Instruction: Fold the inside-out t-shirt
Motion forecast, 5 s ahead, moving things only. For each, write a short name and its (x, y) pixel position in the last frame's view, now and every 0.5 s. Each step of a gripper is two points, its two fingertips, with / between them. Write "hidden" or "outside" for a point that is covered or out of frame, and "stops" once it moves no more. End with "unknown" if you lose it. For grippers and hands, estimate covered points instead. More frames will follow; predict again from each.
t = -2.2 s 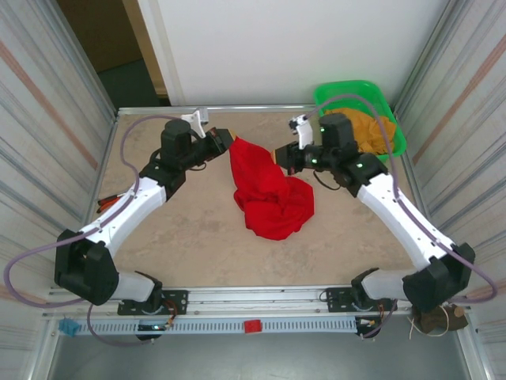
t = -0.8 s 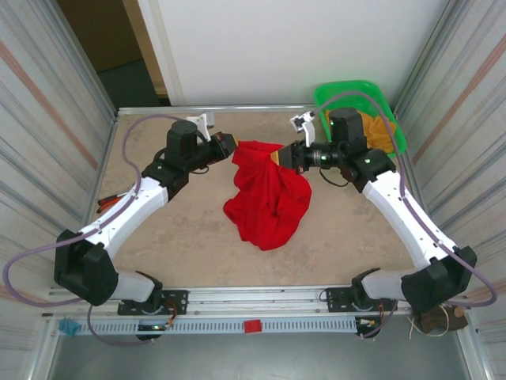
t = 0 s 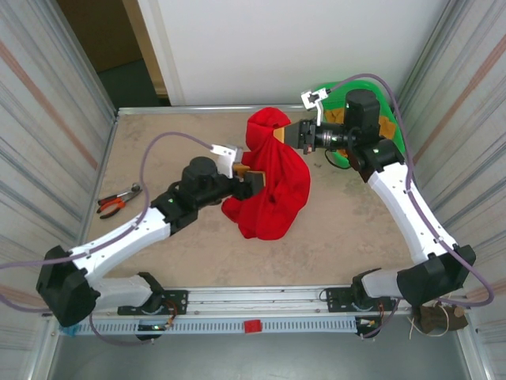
red t-shirt: (270, 179) (263, 180) (245, 174) (244, 179) (255, 192) (257, 193) (244, 183) (233, 176) (241, 161) (260, 164) (266, 183)
robot's left gripper: (250, 169)/(264, 175) (249, 156)/(249, 156) (217, 142)/(217, 142) (218, 155)/(230, 155) (256, 170)/(271, 174) (254, 171)/(257, 171) (228, 124)/(228, 124) (233, 118)/(233, 118) (233, 108)/(233, 108) (222, 84)/(223, 84) (248, 129)/(248, 129)
robot's right gripper: (276, 132)/(276, 132) (280, 138)/(281, 138) (288, 142)/(288, 142) (282, 131)/(282, 131) (279, 137)/(279, 137) (283, 141)/(283, 141) (293, 157)/(293, 157) (266, 154)/(280, 151) (256, 151)/(257, 151) (300, 109)/(301, 109) (269, 169)/(286, 162)

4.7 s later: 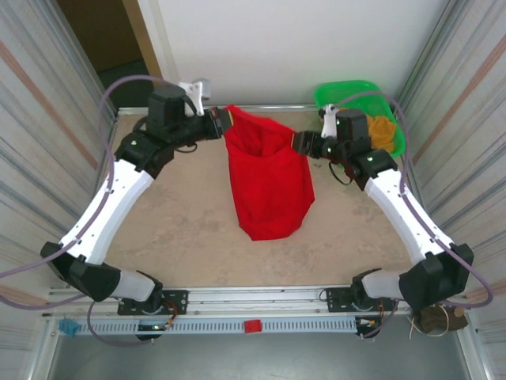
red t-shirt: (268, 173) (264, 190) (269, 194) (274, 198) (274, 201) (273, 204) (274, 204) (276, 204) (258, 201) (248, 199) (246, 202)
robot's left gripper: (232, 117)/(232, 117) (253, 129)/(254, 129) (254, 128)/(266, 126) (236, 181)/(251, 182) (270, 190)/(270, 190) (247, 163)/(247, 163) (258, 198)/(271, 205) (273, 201)/(273, 201) (239, 174)/(239, 174) (240, 167)/(240, 167) (231, 164)/(231, 164)
robot's right gripper: (294, 139)/(308, 139) (256, 170)/(273, 161) (257, 164)/(258, 163) (288, 169)/(288, 168) (285, 173)/(291, 171) (297, 188)/(299, 188) (297, 184)/(297, 184) (297, 189)/(303, 188) (305, 203)/(313, 205) (269, 187)/(285, 180) (260, 181)/(260, 181)

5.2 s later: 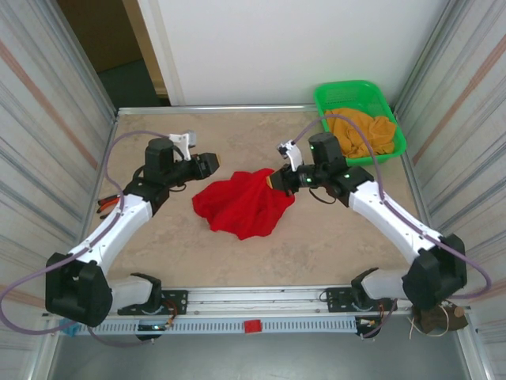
red t-shirt: (244, 203) (259, 210) (259, 208) (248, 197) (249, 201) (248, 200) (246, 203) (246, 203) (246, 203) (247, 203) (251, 204)
robot's left gripper: (213, 161)/(220, 160) (242, 191)/(256, 199) (255, 187)/(257, 188) (242, 174)/(243, 174) (249, 181)/(250, 181) (233, 178)/(233, 178) (233, 177)/(234, 177) (238, 177)/(238, 177) (241, 176)/(242, 177) (233, 173)/(234, 173) (254, 184)/(260, 184)
robot's right gripper: (267, 179)/(267, 179) (270, 179)/(270, 179) (271, 177)/(271, 177) (280, 172)/(293, 171) (253, 183)/(264, 181) (280, 174)/(280, 174) (266, 184)/(284, 186) (239, 186)/(259, 186) (262, 187)/(272, 187) (247, 186)/(247, 186) (255, 170)/(255, 170)

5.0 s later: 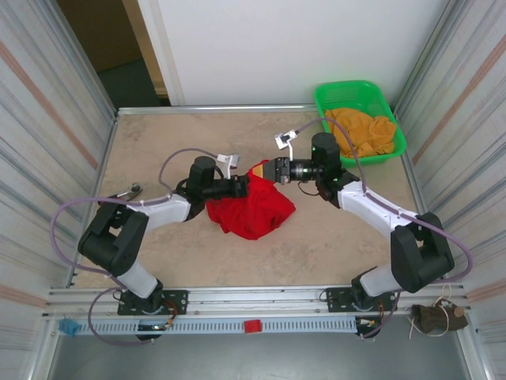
robot's left gripper: (254, 184)/(260, 184) (232, 168)/(240, 170) (249, 172)/(258, 174) (263, 174)/(263, 174) (252, 160)/(252, 160) (251, 161)/(251, 161) (242, 161)/(242, 161) (256, 177)/(260, 177) (245, 167)/(252, 169) (276, 194)/(276, 194) (252, 189)/(260, 193)
robot's right gripper: (254, 170)/(254, 170) (271, 171)/(271, 171) (268, 173)/(268, 173) (277, 167)/(277, 167) (279, 173)/(286, 175) (265, 168)/(278, 165) (267, 173)/(267, 173) (260, 170)/(260, 170) (275, 163)/(275, 163) (272, 163)/(272, 163) (274, 158)/(274, 158)

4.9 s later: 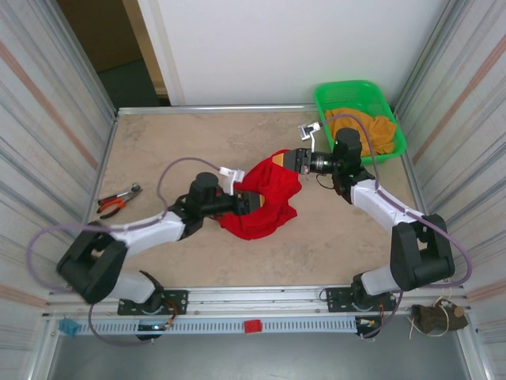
red t-shirt: (259, 199) (257, 199) (257, 199) (255, 194) (248, 184) (249, 193) (250, 190) (250, 189) (250, 189) (250, 189) (258, 192)
robot's left gripper: (257, 198)/(264, 200) (255, 170)/(264, 174) (271, 177)/(271, 177) (261, 153)/(261, 153) (246, 139)/(246, 139) (254, 153)/(254, 153) (250, 148)/(250, 148) (253, 147)/(253, 147) (252, 146)/(252, 146) (252, 146)/(252, 146) (233, 149)/(240, 144)
robot's right gripper: (274, 159)/(274, 159) (272, 161)/(272, 161) (270, 163)/(270, 163) (271, 183)/(275, 183) (279, 187)/(287, 189) (259, 167)/(273, 162) (284, 167)/(284, 167) (272, 163)/(286, 159) (266, 167)/(274, 165) (266, 166)/(266, 166) (286, 145)/(286, 145)

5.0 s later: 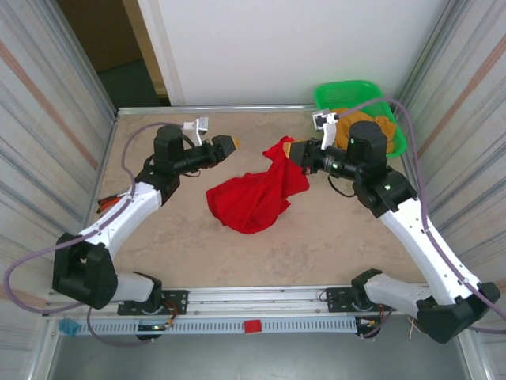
red t-shirt: (258, 192) (262, 190) (263, 180) (292, 176) (249, 198) (242, 199) (248, 201) (255, 195) (256, 198) stops
robot's left gripper: (233, 149)/(240, 144) (259, 185)/(275, 193) (295, 151)/(295, 152) (284, 125)/(285, 125) (227, 147)/(228, 147) (201, 152)/(212, 145) (220, 175)/(237, 175) (263, 199)/(283, 212) (276, 184)/(276, 184) (253, 158)/(254, 158) (261, 163)/(261, 163)
robot's right gripper: (286, 145)/(286, 145) (270, 142)/(270, 142) (308, 125)/(324, 127) (310, 186)/(325, 193) (311, 179)/(311, 179) (288, 191)/(303, 195) (289, 190)/(289, 190) (285, 152)/(285, 152) (288, 152)/(288, 152) (275, 163)/(289, 164) (257, 190)/(275, 183)

